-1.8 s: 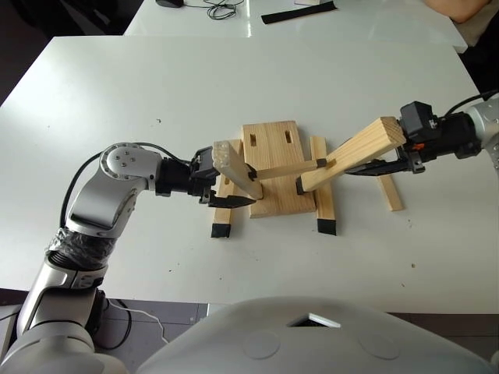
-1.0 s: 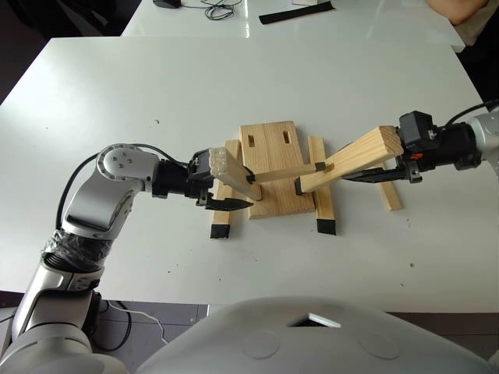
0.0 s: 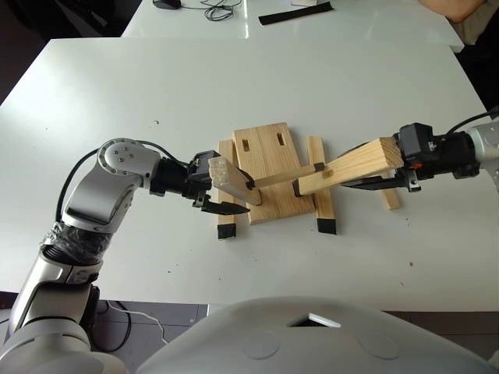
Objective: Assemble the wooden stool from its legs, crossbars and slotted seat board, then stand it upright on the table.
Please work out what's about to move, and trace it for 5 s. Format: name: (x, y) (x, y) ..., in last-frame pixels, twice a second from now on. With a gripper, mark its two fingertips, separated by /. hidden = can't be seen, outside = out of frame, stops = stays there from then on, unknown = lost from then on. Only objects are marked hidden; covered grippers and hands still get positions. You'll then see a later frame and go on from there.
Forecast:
wooden leg with black tip: (235, 181) (236, 179) (239, 175) (239, 178) (240, 179) (239, 181) (235, 182) (234, 181) (228, 174) stops
wooden leg with black tip: (348, 167) (344, 175) (349, 167) (352, 162) (349, 158) (344, 157) (337, 157) (336, 159) (331, 160) stops
wooden crossbar with two black ends: (285, 175) (285, 175) (288, 170) (289, 173) (290, 174) (290, 174) (285, 175) (284, 175) (279, 172) stops
left gripper: (250, 210)/(254, 182) (254, 204)/(256, 174) (256, 206)/(257, 176) (257, 208)/(258, 178) (257, 209)/(258, 179) (256, 210)/(258, 180) (251, 209)/(253, 180) (253, 206)/(254, 178) (242, 198)/(248, 169) (262, 193)/(268, 168) (282, 188)/(287, 168)
right gripper: (340, 185)/(335, 160) (334, 192)/(331, 166) (342, 185)/(338, 160) (345, 179)/(340, 155) (342, 175)/(337, 152) (338, 172)/(332, 151) (331, 173)/(326, 151) (329, 175)/(325, 153) (324, 176)/(322, 154) stops

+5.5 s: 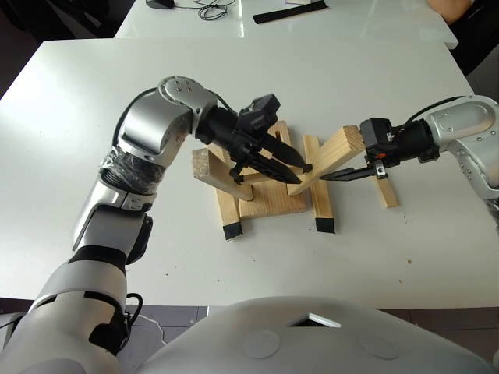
wooden leg with black tip: (326, 161) (325, 161) (324, 162) (326, 164) (326, 163) (325, 162) (323, 161) (322, 161) (325, 166) (326, 171) (327, 172)
left gripper: (302, 182)/(307, 167) (274, 101)/(274, 83) (241, 62)/(239, 41) (189, 190)/(192, 164) (219, 187)/(219, 152) (238, 183)/(239, 153) (250, 182)/(252, 154) (255, 180)/(257, 153) (257, 180)/(257, 150) (255, 184)/(255, 146) (231, 176)/(230, 139)
right gripper: (319, 178)/(317, 156) (318, 178)/(316, 156) (317, 179)/(315, 157) (318, 182)/(317, 160) (318, 181)/(317, 159) (318, 179)/(316, 157) (317, 178)/(315, 156) (317, 178)/(314, 156) (317, 183)/(316, 161) (319, 189)/(318, 166) (325, 186)/(326, 164)

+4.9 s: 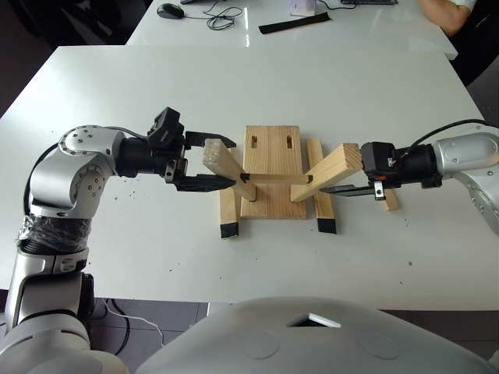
slotted wooden seat board: (273, 171) (275, 169) (277, 167) (279, 166) (280, 166) (282, 165) (282, 165) (277, 166) (275, 171) (276, 175) (277, 177)
wooden leg with black tip: (229, 170) (231, 164) (233, 159) (236, 157) (238, 157) (241, 158) (242, 158) (231, 157) (223, 156) (219, 152) (219, 149)
wooden leg with black tip: (327, 172) (329, 169) (331, 166) (333, 165) (336, 164) (339, 162) (339, 162) (328, 165) (318, 176) (306, 184) (301, 186)
wooden crossbar with two black ends: (277, 178) (278, 175) (280, 171) (282, 169) (285, 168) (288, 168) (289, 168) (278, 169) (269, 174) (262, 175) (259, 174)
wooden leg with black tip: (228, 189) (228, 190) (227, 190) (227, 190) (227, 190) (227, 190) (227, 190) (227, 190) (224, 188) (212, 181) (201, 178)
wooden leg with black tip: (321, 185) (321, 185) (321, 184) (321, 184) (322, 184) (322, 185) (323, 185) (322, 184) (328, 185) (348, 185) (358, 185)
left gripper: (236, 182)/(236, 145) (212, 152)/(206, 118) (188, 123)/(176, 90) (190, 100)/(176, 72) (210, 83)/(195, 60) (230, 65)/(215, 47) (236, 140)/(219, 120) (239, 180)/(221, 156) (238, 188)/(220, 163) (223, 178)/(205, 156) (213, 177)/(195, 156)
right gripper: (320, 189)/(319, 168) (346, 170)/(353, 148) (372, 152)/(388, 129) outside outside outside (391, 122)/(410, 115) (329, 170)/(356, 147) (314, 191)/(347, 163) (333, 186)/(371, 165) (344, 176)/(385, 158)

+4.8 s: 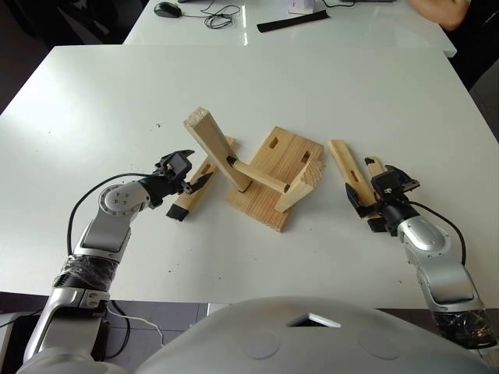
slotted wooden seat board: (277, 177) (278, 177) (278, 176) (279, 176) (284, 173) (291, 172) (302, 178) (291, 181) (280, 183) (271, 185) (271, 185)
wooden leg with black tip: (218, 150) (221, 149) (220, 148) (220, 143) (231, 120) (266, 95) (314, 91) (315, 96) (315, 101) (316, 105) (316, 105)
wooden leg with black tip: (301, 186) (302, 185) (303, 187) (298, 187) (267, 174) (236, 144) (248, 116) (244, 111) (241, 107) (238, 103) (238, 103)
wooden crossbar with two black ends: (259, 175) (260, 174) (260, 174) (259, 172) (252, 153) (256, 124) (282, 112) (280, 113) (278, 114) stops
wooden leg with black tip: (203, 178) (199, 178) (197, 177) (195, 175) stops
wooden leg with black tip: (356, 185) (359, 185) (361, 185) (364, 185) (366, 185) stops
left gripper: (213, 172)/(195, 151) (212, 185)/(195, 164) (231, 206)/(219, 180) (244, 213)/(235, 185) (238, 193)/(227, 167) (225, 171)/(210, 148) (225, 167)/(210, 143) (220, 163)/(204, 139) (215, 160)/(198, 135) (204, 163)/(187, 139) (188, 186)/(170, 167)
right gripper: (345, 182)/(385, 164) (342, 168)/(384, 149) (327, 144)/(365, 121) (320, 138)/(348, 108) (316, 164)/(334, 126) (321, 176)/(339, 136) (348, 155)/(377, 118) (347, 162)/(378, 125) (347, 168)/(379, 133) (353, 171)/(390, 138) (375, 166)/(423, 140)

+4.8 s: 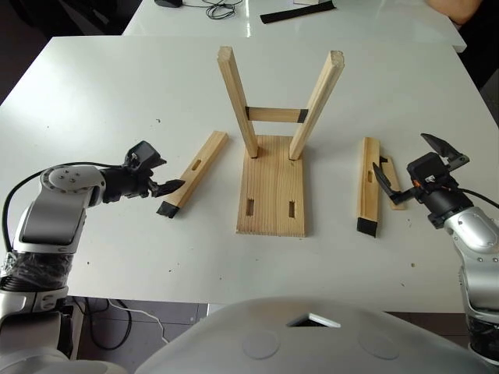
wooden crossbar with one black end: (391, 182) (391, 182) (391, 182) (392, 182) (392, 182) (421, 139) (389, 99) (341, 59) (329, 73) (316, 86) (304, 100)
left gripper: (186, 182)/(167, 161) (191, 193)/(174, 175) (194, 178)/(175, 160) (197, 152)/(176, 133) (200, 125)/(177, 106) outside outside (327, 47)/(313, 20) (332, 71)/(323, 46) (336, 95)/(332, 72) (340, 119)/(341, 98)
right gripper: (373, 162)/(421, 134) (378, 171)/(425, 148) (377, 198)/(424, 192) (381, 192)/(413, 189) (386, 185)/(402, 186) (413, 144)/(429, 144) (386, 112)/(402, 103) (345, 82)/(360, 63) (336, 102)/(351, 81) (327, 121)/(341, 98) (319, 141)/(331, 115)

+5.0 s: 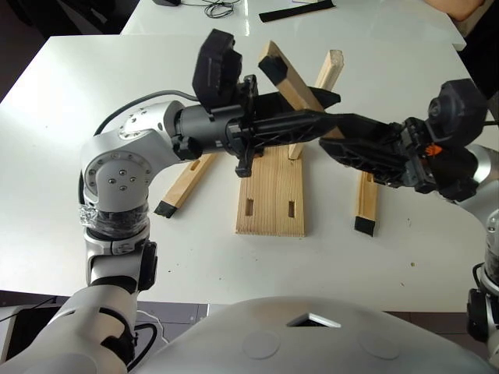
wooden leg with black tip: (192, 174) (195, 176) (198, 178) (201, 179) (203, 180) (203, 180) (203, 183) (206, 191) (212, 194) stops
wooden crossbar with one black end: (304, 100) (255, 128) (207, 157) (168, 168) (174, 126) (187, 145) (188, 159) (194, 170) (201, 173) stops
left gripper: (340, 119)/(341, 98) (284, 144)/(283, 125) (227, 168)/(226, 153) (185, 176)/(182, 163) (196, 135)/(190, 121) (204, 152)/(200, 139) (204, 166)/(201, 153) (208, 179)/(207, 165) (216, 184)/(214, 167) (220, 187)/(214, 162) (219, 180)/(211, 154)
right gripper: (319, 141)/(331, 115) (318, 153)/(330, 129) (316, 166)/(328, 143) (315, 175)/(327, 154) (315, 173)/(327, 152) (313, 174)/(324, 153) (313, 174)/(324, 152) (311, 177)/(322, 155) (309, 182)/(320, 161) (310, 182)/(320, 162) (313, 179)/(323, 159)

